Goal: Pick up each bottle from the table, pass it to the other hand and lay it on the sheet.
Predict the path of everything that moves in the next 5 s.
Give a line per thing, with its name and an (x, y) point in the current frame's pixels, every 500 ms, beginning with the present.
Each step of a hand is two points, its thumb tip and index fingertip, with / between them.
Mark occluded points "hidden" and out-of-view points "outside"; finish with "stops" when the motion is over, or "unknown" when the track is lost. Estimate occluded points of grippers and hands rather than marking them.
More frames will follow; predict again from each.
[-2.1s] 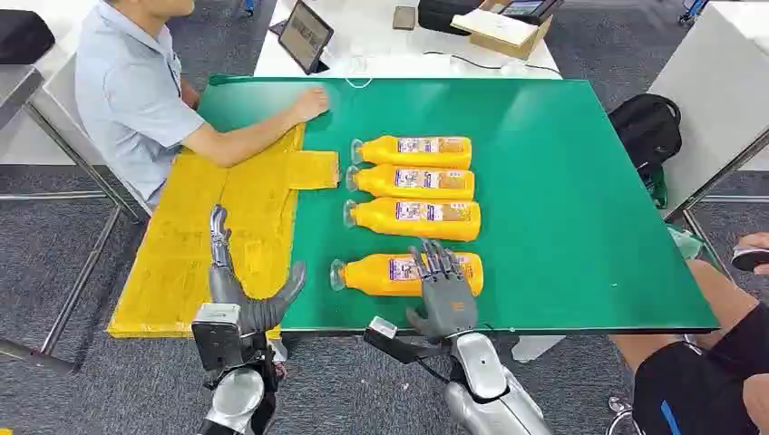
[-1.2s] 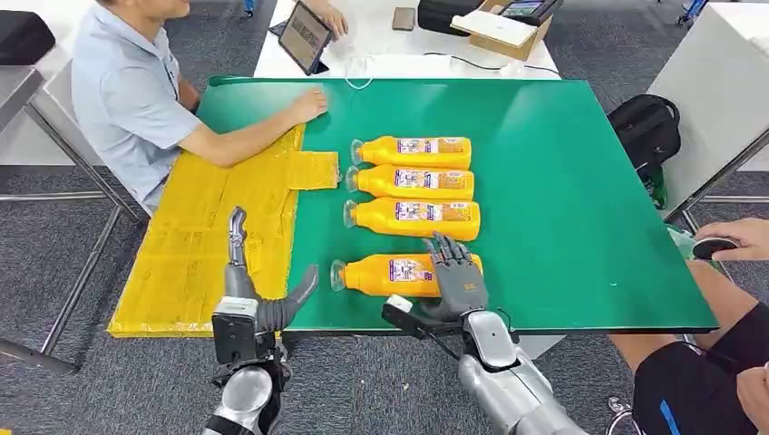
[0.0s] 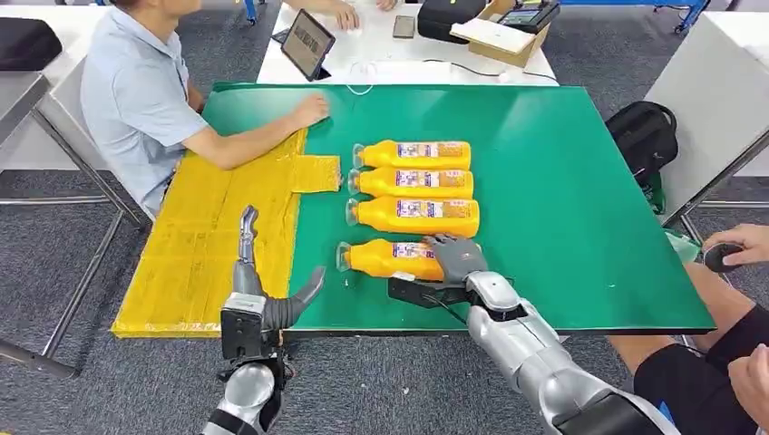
orange detergent bottle: (411, 260) (394, 244) (411, 234) (353, 222) (329, 228) (305, 243) (291, 250) (299, 249) (284, 241) (262, 231) (252, 223)
left robot hand: (322, 268)/(252, 207) (315, 267)/(264, 225) (333, 292)/(294, 236) (371, 317)/(341, 242) (350, 310)/(324, 240) (356, 282)/(315, 233) (334, 278)/(317, 222) (339, 278)/(327, 222) (324, 260)/(300, 214) (303, 243)/(271, 204) (283, 238)/(259, 198)
right robot hand: (423, 284)/(424, 238) (411, 284)/(423, 238) (411, 274)/(445, 230) (361, 264)/(383, 209) (340, 270)/(357, 214) (329, 292)/(339, 230) (324, 298)/(327, 231) (328, 300)/(346, 211) (359, 269)/(409, 192) (403, 243)/(477, 179) (444, 244)/(507, 180)
human hand (person in black shorts) on the right: (723, 261)/(703, 246) (767, 257)/(762, 242) (747, 286)/(739, 272) (744, 333)/(735, 311) (747, 348)/(735, 330) (744, 363)/(734, 345) (741, 364)/(732, 345) (736, 313)/(734, 291) (730, 345)/(732, 357) (723, 371)/(729, 405) (703, 367)/(697, 387)
background human hand: (342, 26)/(358, 25) (354, 4)/(369, 7) outside outside outside (351, 18)/(365, 14) (353, 17)/(367, 16) outside outside outside outside

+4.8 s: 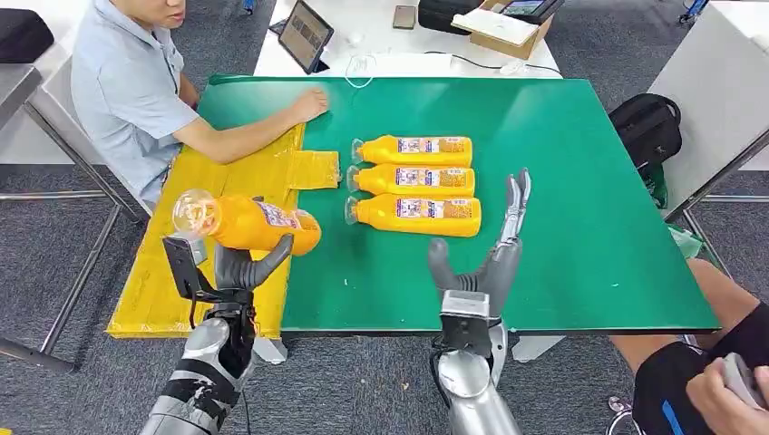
orange detergent bottle: (249, 224) (258, 222) (248, 227) (246, 239) (261, 252) (258, 252) (258, 252) (257, 251) (256, 250) (253, 163) (253, 128)
orange detergent bottle: (415, 216) (415, 216) (415, 216) (415, 216) (415, 216) (416, 215) (419, 228) (422, 241) (425, 254) (422, 253) (412, 258)
left robot hand: (290, 236)/(258, 198) (273, 242)/(259, 198) (257, 252)/(249, 203) (263, 265)/(261, 208) (286, 278)/(292, 211) (292, 238)/(255, 171) (286, 237)/(243, 172) (279, 236)/(231, 174) (273, 234)/(220, 175) (282, 232)/(233, 174) (290, 225)/(243, 167)
right robot hand: (437, 240)/(512, 177) (455, 251)/(500, 185) (458, 255)/(490, 190) (451, 253)/(481, 191) (445, 250)/(472, 190) (395, 267)/(424, 201) (416, 272)/(443, 208) (437, 276)/(461, 215) (458, 281)/(479, 222) (462, 277)/(475, 225) (458, 278)/(463, 230)
human hand (person in light blue shirt) on the left: (317, 90)/(329, 101) (317, 90)/(329, 101) (317, 90)/(329, 101) (317, 89)/(328, 99) (316, 88)/(327, 96) (358, 195)/(365, 216) (339, 205)/(345, 231) (320, 216)/(325, 245) (300, 227)/(305, 260) (290, 147)/(303, 166) (290, 131)/(304, 142)
human hand (person in black shorts) on the right: (719, 362)/(726, 391) (680, 375)/(655, 381) (661, 375)/(621, 375) (692, 358)/(649, 354) (747, 336)/(702, 322) (759, 234)/(755, 215) (732, 232)/(725, 214) (705, 230)/(695, 214) (678, 227)/(664, 213) (676, 249)/(658, 235) (678, 255)/(658, 240)
background human hand: outside (333, 11)/(346, 10) (341, 26)/(355, 23) (347, 33)/(363, 31) (350, 29)/(365, 28) outside outside outside (335, 20)/(351, 18) stops

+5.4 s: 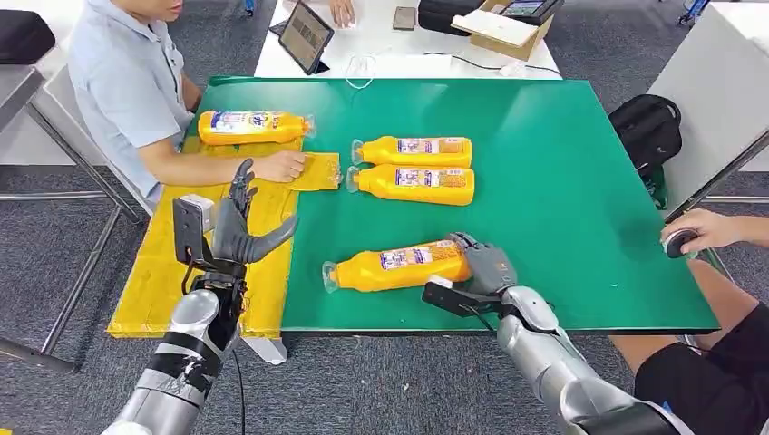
orange detergent bottle: (400, 266) (392, 266) (401, 252) (411, 225) (405, 211) (311, 248) (261, 274) (265, 281) (278, 276) (288, 261) (285, 245)
left robot hand: (296, 216)/(250, 160) (246, 226)/(178, 177) (237, 266)/(179, 214) (280, 329)/(246, 246) (294, 357)/(270, 257) (298, 333)/(279, 226) (306, 316)/(275, 202) (316, 313)/(275, 199) (320, 309)/(291, 219) (318, 294)/(289, 231) (304, 275)/(265, 222)
right robot hand: (451, 282)/(449, 236) (448, 290)/(447, 243) (447, 288)/(460, 241) (441, 274)/(471, 223) (432, 263)/(464, 210) (364, 290)/(386, 223) (321, 312)/(335, 235) (318, 317)/(325, 239) (322, 323)/(332, 239) (330, 325)/(347, 242) (349, 316)/(370, 241)
human hand (person in black shorts) on the right: (682, 250)/(662, 236) (716, 229)/(694, 215) (745, 223)/(726, 217) (755, 242)/(739, 244) (760, 311)/(742, 308) (761, 351)/(744, 346) (760, 367)/(744, 361) (756, 365)/(740, 361) (746, 353)/(732, 345) (741, 321)/(734, 308) (743, 303)/(737, 287)
background human hand: (338, 24)/(353, 23) (342, 18)/(357, 17) outside outside (334, 11)/(344, 12) (348, 10)/(360, 10) (354, 5)/(366, 7) (336, 9)/(348, 6) (327, 18)/(341, 15) (332, 29)/(346, 29) (337, 33)/(350, 33)

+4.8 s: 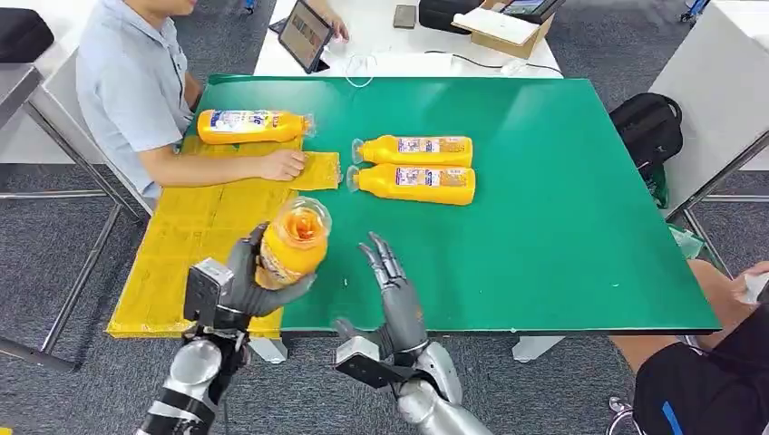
orange detergent bottle: (292, 246) (273, 243) (255, 239) (258, 242) (266, 246) (267, 246) (258, 227) (245, 196) (231, 165) stops
orange detergent bottle: (413, 184) (413, 184) (413, 184) (413, 184) (424, 198) (425, 232) (421, 249) (422, 249) (423, 249) (402, 249) (365, 227)
left robot hand: (314, 276)/(266, 224) (289, 272)/(263, 219) (264, 267)/(261, 215) (271, 270)/(274, 209) (271, 234)/(242, 167) (235, 218)/(175, 148) (224, 223)/(159, 149) (238, 219)/(175, 143) (251, 215)/(191, 137) (256, 223)/(193, 150) (272, 263)/(211, 202)
right robot hand: (339, 322)/(361, 245) (364, 308)/(384, 235) (390, 294)/(408, 224) (397, 284)/(412, 217) (373, 288)/(399, 217) (400, 283)/(428, 217) (434, 274)/(455, 217) (445, 270)/(459, 221) (457, 267)/(464, 225) (437, 271)/(445, 227) (390, 276)/(415, 220)
human hand (person in light blue shirt) on the left: (296, 151)/(305, 160) (296, 151)/(305, 160) (296, 151)/(305, 160) (294, 144)/(304, 151) (343, 170)/(350, 182) (374, 213)/(381, 230) (335, 193)/(343, 211) (273, 135)/(283, 151) (211, 77)/(222, 91) (162, 190)/(161, 207) outside
human hand (person in black shorts) on the right: (745, 290)/(747, 272) (741, 323)/(721, 310) (737, 356)/(695, 349) (753, 367)/(719, 369) (763, 280)/(745, 269) (743, 230)/(725, 209) (729, 240)/(709, 221) (728, 248)/(706, 231) (727, 257)/(703, 240) (761, 243)/(753, 233) outside
background human hand: (335, 37)/(347, 37) (341, 26)/(353, 26) (346, 14)/(359, 14) (327, 10)/(339, 8) (320, 8)/(332, 5) (326, 11)/(338, 9) (327, 15)/(341, 13) (329, 19)/(345, 14) (330, 23)/(348, 16) (350, 2)/(357, 6) outside

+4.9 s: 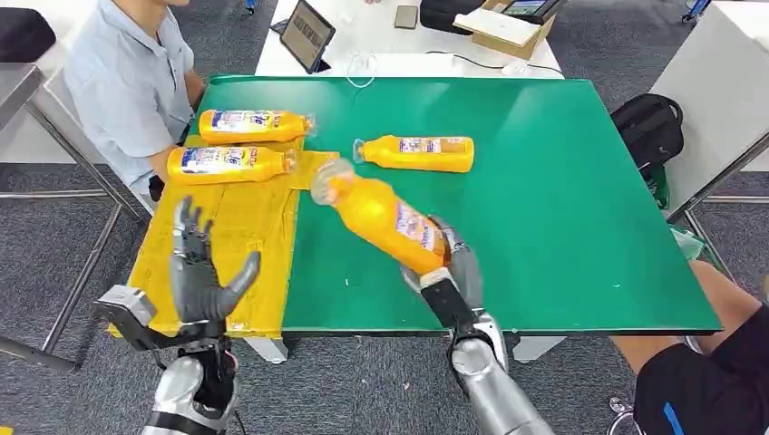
orange detergent bottle: (384, 219) (288, 260) (273, 267) (256, 265) (235, 250) (246, 231) (252, 230) (275, 251) stops
orange detergent bottle: (413, 153) (413, 153) (413, 153) (413, 153) (413, 153) (413, 153) (413, 153) (413, 153) (413, 153) (417, 154) (437, 200)
left robot hand: (256, 252)/(187, 197) (335, 308)/(305, 220) (325, 302)/(297, 216) (310, 291)/(275, 217) (284, 274)/(232, 224) (255, 262)/(230, 211) (251, 258)/(250, 204) (264, 265)/(265, 199) (279, 210)/(233, 137) (235, 191)/(150, 116) (241, 189)/(150, 111)
right robot hand: (404, 269)/(431, 216) (333, 302)/(351, 237) (322, 306)/(327, 243) (338, 309)/(342, 248) (393, 310)/(418, 251) (449, 310)/(478, 253) (466, 300)/(489, 246) (463, 289)/(486, 237) (424, 290)/(462, 227) (453, 256)/(484, 191) (463, 237)/(485, 177)
human hand (person in light blue shirt) on the left: outside outside outside outside outside outside outside outside (149, 132)/(159, 143) (334, 138)/(329, 158) (389, 195)/(395, 212)
human hand (person in black shorts) on the right: outside (767, 373)/(763, 360) (766, 364)/(757, 353) (759, 366)/(742, 355) (744, 385)/(715, 373) (711, 373)/(671, 362) (705, 350)/(666, 344) (750, 320)/(725, 316) (762, 214)/(747, 200) (728, 188)/(713, 169) (693, 205)/(675, 186)

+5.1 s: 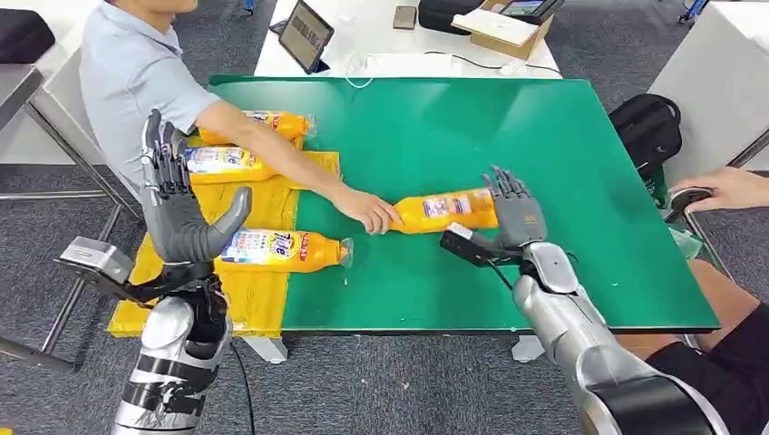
orange detergent bottle: (275, 251) (275, 251) (269, 247) (250, 199) (246, 189) stops
orange detergent bottle: (442, 211) (440, 227) (439, 227) (439, 227) (432, 232) (420, 241) (409, 246) (404, 243) (407, 222) (382, 211) (349, 205)
left robot hand: (245, 189)/(155, 111) (255, 190)/(167, 109) (264, 193)/(181, 117) (272, 197)/(195, 121) (274, 198)/(199, 118) (276, 198)/(205, 120) (271, 205)/(206, 138) (254, 216)/(190, 175) (282, 252)/(234, 202) (314, 264)/(270, 211) (344, 268)/(300, 217)
right robot hand: (463, 234)/(484, 175) (463, 249)/(475, 191) (462, 250)/(471, 200) (460, 252)/(467, 206) (458, 257)/(459, 214) (451, 264)/(449, 220) (442, 271)/(440, 226) (438, 272)/(439, 228) (435, 258)/(444, 211) (407, 254)/(421, 204) (374, 254)/(391, 201)
human hand (person in light blue shirt) on the left: (392, 209)/(401, 225) (392, 210)/(396, 228) (330, 220)/(336, 248) (285, 180)/(296, 206) (223, 143)/(235, 164) (141, 102)/(153, 115) outside outside outside outside outside
human hand (person in black shorts) on the right: (686, 209)/(668, 191) (663, 221)/(644, 203) (655, 230)/(638, 211) (646, 241)/(631, 221) (661, 255)/(643, 237) (682, 260)/(662, 243) (706, 254)/(682, 239) (721, 242)/(692, 228) (739, 244)/(713, 236) (745, 278)/(720, 270) (748, 319)/(723, 309)
background human hand: outside outside outside outside outside outside (381, 6)/(390, 8) (389, 11)/(402, 6) (393, 9)/(406, 4) stops

